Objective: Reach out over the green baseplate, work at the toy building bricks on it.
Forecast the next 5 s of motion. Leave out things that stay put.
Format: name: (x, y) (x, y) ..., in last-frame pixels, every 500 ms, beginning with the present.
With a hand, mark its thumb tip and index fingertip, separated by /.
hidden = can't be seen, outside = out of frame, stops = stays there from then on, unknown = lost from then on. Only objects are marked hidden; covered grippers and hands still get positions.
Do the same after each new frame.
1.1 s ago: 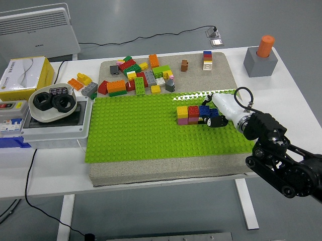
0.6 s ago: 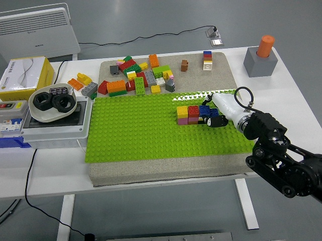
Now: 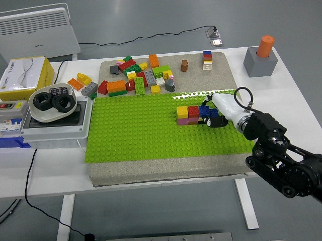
white and black robot hand: (199, 122)/(202, 104) (199, 122)/(201, 103) (199, 120)/(202, 95) (200, 117)/(206, 91) (200, 117)/(212, 102) (193, 118)/(203, 102) (194, 122)/(203, 106) (194, 124)/(203, 107) (194, 125)/(203, 108) (191, 102)/(199, 85) (201, 113)/(209, 96)

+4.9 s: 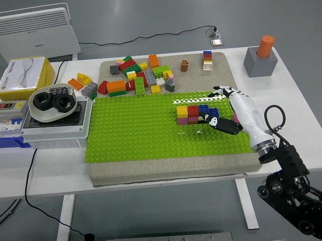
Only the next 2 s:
white and black robot hand: (200, 113)/(208, 96) (207, 110)/(215, 94) (213, 105)/(223, 87) (207, 112)/(219, 92) (206, 110)/(212, 95)

